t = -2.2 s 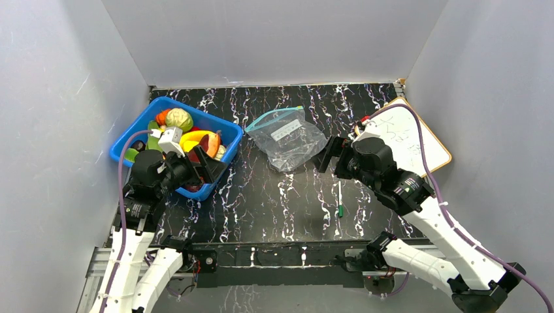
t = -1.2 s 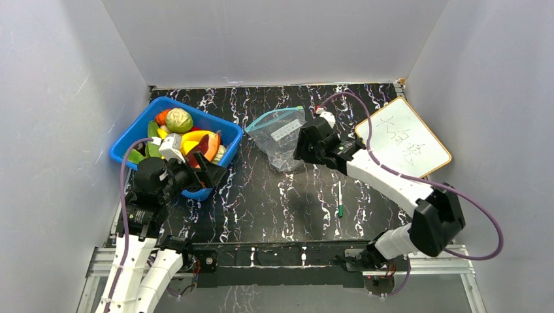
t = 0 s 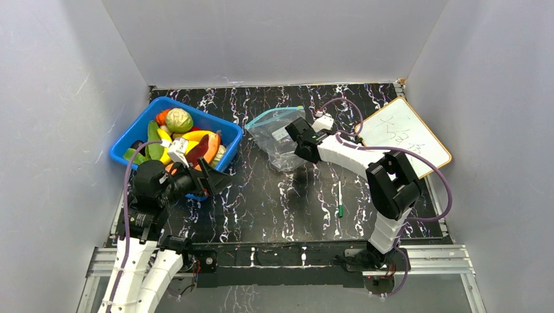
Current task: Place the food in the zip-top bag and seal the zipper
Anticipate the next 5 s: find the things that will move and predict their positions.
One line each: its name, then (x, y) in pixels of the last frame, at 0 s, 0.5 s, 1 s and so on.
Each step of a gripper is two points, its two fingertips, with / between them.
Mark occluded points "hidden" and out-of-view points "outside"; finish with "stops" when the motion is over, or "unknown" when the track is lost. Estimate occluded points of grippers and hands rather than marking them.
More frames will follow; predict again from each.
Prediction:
clear zip-top bag with blue zipper: (284, 139) (289, 144) (291, 150) (289, 158) (287, 165) (287, 170) (288, 171) (288, 171) (290, 171) (296, 171) (289, 172)
robot's left gripper: (218, 176)/(234, 176) (221, 175)/(235, 178) (219, 165)/(235, 170) (225, 161)/(238, 164) (224, 159)/(237, 159) (202, 158)/(220, 156) (171, 156)/(193, 151) (149, 159)/(173, 154) (147, 160)/(172, 155) (143, 162)/(168, 156) (163, 173)/(183, 165)
robot's right gripper: (304, 152)/(312, 156) (319, 150)/(321, 150) (323, 151)/(325, 151) (312, 163)/(313, 162) (316, 161)/(318, 160) (316, 151)/(328, 152) (273, 155)/(287, 159) (255, 165)/(269, 168) (256, 169)/(270, 171) (272, 178)/(275, 178) (273, 173)/(275, 172)

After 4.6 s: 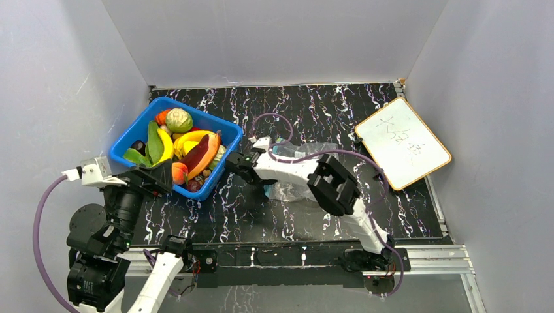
clear zip-top bag with blue zipper: (299, 171) (286, 172) (273, 174) (259, 178) (254, 179) (252, 180) (250, 180) (251, 182) (256, 173) (278, 165) (284, 167)
robot's left gripper: (143, 163)/(169, 157) (165, 173)/(184, 165) (213, 174)/(224, 165) (227, 178)/(235, 169) (233, 173)/(233, 172) (232, 169)/(233, 169) (232, 171)/(233, 170) (234, 172)/(234, 171) (233, 168)/(235, 167) (215, 159)/(233, 153) (188, 140)/(213, 137)
robot's right gripper: (273, 178)/(275, 178) (273, 173)/(275, 172) (257, 175)/(259, 174) (250, 177)/(251, 176) (248, 181)/(257, 179) (237, 173)/(254, 169) (247, 174)/(260, 170) (269, 163)/(275, 162) (285, 157)/(287, 157) (290, 153)/(293, 153) (291, 158)/(293, 158)

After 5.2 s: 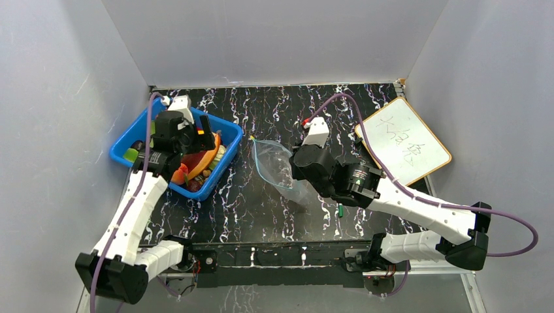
clear zip-top bag with blue zipper: (282, 169) (282, 169) (283, 169) (284, 168) (279, 174) (273, 177) (269, 179) (264, 182) (260, 182) (258, 178) (249, 180)
orange and dark red papaya slice: (202, 155) (201, 155) (201, 156) (199, 156) (198, 152) (203, 146) (216, 143) (226, 145) (234, 151) (242, 167) (249, 188)
robot's left gripper: (188, 140)/(213, 137) (196, 133)/(216, 137) (199, 139)/(220, 144) (204, 140)/(216, 144) (202, 128)/(216, 132) (206, 122)/(221, 125) (214, 117)/(225, 121) (227, 118)/(233, 122) (229, 124)/(233, 128) (240, 139)/(243, 139) (242, 142)/(245, 142)
robot's right gripper: (291, 158)/(293, 158) (288, 159)/(290, 159) (288, 159)/(290, 159) (290, 158)/(292, 157) (283, 165)/(285, 165) (274, 169)/(276, 169) (271, 167)/(272, 168) (266, 168)/(268, 168) (267, 168)/(268, 168) (260, 162)/(262, 162) (253, 158)/(255, 158)

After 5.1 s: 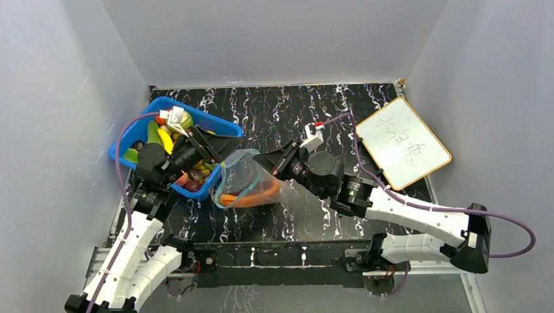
clear zip-top bag with blue zipper: (248, 180) (257, 176) (258, 176) (258, 175) (259, 171) (260, 167) (264, 167) (268, 169) (270, 171) (271, 174) (274, 183)
orange and dark red papaya slice: (250, 193) (262, 189) (262, 189) (262, 188) (264, 186) (267, 183) (271, 183) (274, 185) (274, 187) (276, 189) (282, 192)
robot's left gripper: (234, 137)/(243, 137) (218, 140)/(233, 141) (222, 170)/(236, 170) (233, 176)/(241, 175) (236, 159)/(236, 159) (242, 148)/(243, 148) (249, 145)/(249, 145) (254, 147)/(255, 147) (257, 148)/(259, 147) (243, 141)/(257, 140) (212, 137)/(235, 138)
robot's right gripper: (255, 155)/(256, 156) (260, 150)/(261, 150) (263, 149)/(264, 150) (261, 150)/(263, 150) (275, 156)/(276, 156) (281, 157)/(282, 157) (281, 166)/(283, 165) (284, 171)/(286, 170) (285, 174)/(286, 174) (288, 168)/(289, 168) (290, 166)/(291, 166)

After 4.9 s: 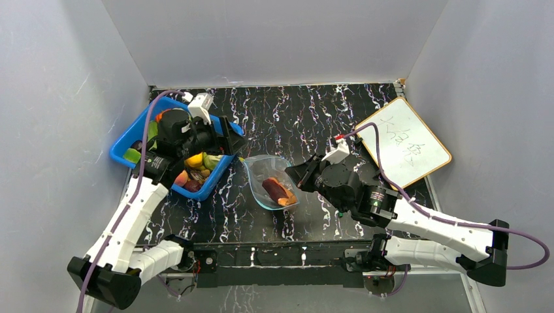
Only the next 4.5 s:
clear zip-top bag with blue zipper: (272, 182) (280, 186) (280, 187) (279, 192) (277, 194) (276, 193) (279, 195) (276, 191) (271, 183) (267, 177)
orange and dark red papaya slice: (279, 191) (292, 196) (286, 197) (287, 199) (284, 200) (280, 201) (281, 204) (279, 200) (274, 193) (271, 188)
yellow bell pepper: (192, 156) (192, 156) (192, 156) (192, 156) (193, 156) (193, 156) (193, 153) (203, 151) (219, 153) (230, 154)
robot's left gripper: (228, 138)/(247, 140) (196, 141)/(224, 140) (178, 142)/(204, 138) (179, 147)/(203, 143) (181, 153)/(201, 149) (183, 152)/(200, 150) (181, 147)/(199, 144) (201, 148)/(217, 145) (216, 145)/(227, 145) (227, 153)/(234, 154)
robot's right gripper: (287, 168)/(289, 168) (292, 165)/(294, 165) (294, 165)/(295, 166) (287, 169)/(289, 169) (285, 171)/(286, 171) (282, 169)/(283, 170) (284, 169)/(285, 169) (283, 164)/(284, 165) (277, 155)/(278, 156) (270, 148)/(271, 149)

